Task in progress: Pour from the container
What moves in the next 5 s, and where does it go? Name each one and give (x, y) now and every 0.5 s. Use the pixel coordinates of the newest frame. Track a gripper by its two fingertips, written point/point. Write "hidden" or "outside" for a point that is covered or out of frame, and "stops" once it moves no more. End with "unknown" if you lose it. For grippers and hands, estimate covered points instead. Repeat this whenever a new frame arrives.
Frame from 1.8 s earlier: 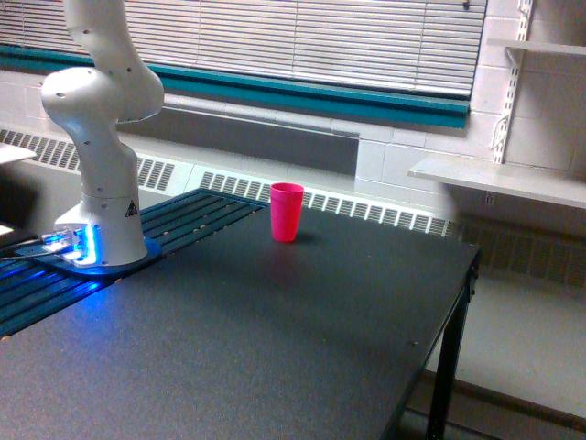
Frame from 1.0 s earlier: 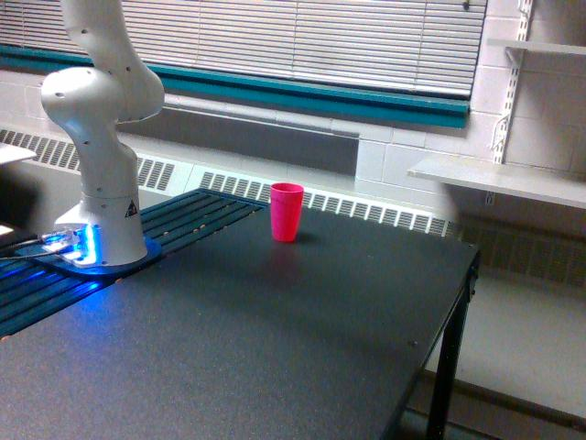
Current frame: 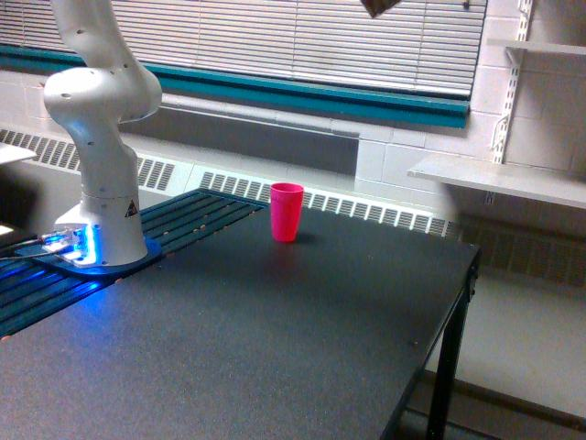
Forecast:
clear plastic container: (383, 2) (367, 9) (353, 18) (342, 31) (330, 45) (307, 45) (292, 58) (289, 75) (294, 84) (287, 93) (274, 103)
gripper: outside outside (351, 25)/(351, 27) (341, 39)/(341, 40) (331, 57)/(330, 58) (304, 50)/(304, 51) (289, 65)/(288, 66) (289, 83)/(289, 83) (295, 92)/(295, 92) (290, 96)/(290, 97) (275, 109)/(276, 109)

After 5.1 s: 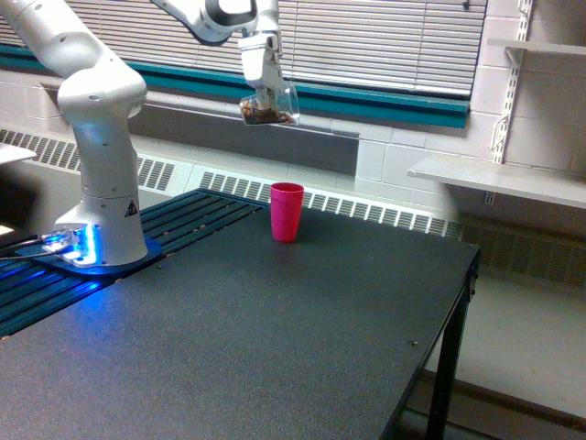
clear plastic container: (271, 105) (261, 115) (255, 123) (255, 129) (255, 136) (256, 142) (258, 145) (261, 147) (262, 149) (263, 152) (265, 156)
gripper: (272, 111)/(273, 111) (261, 119)/(262, 119) (255, 126)/(257, 126) (255, 132)/(256, 132) (255, 139)/(257, 138) (256, 145)/(257, 144) (258, 149)/(259, 149) (261, 151)/(262, 151) (262, 153)/(263, 152) (261, 156)/(263, 155) (263, 158)/(265, 157)

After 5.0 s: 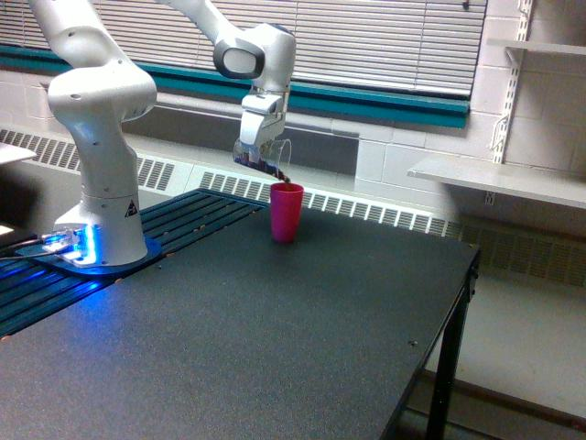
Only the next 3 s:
gripper: (263, 158)/(265, 157) (264, 161)/(266, 160) (267, 162)/(268, 161) (268, 165)/(269, 164) stops

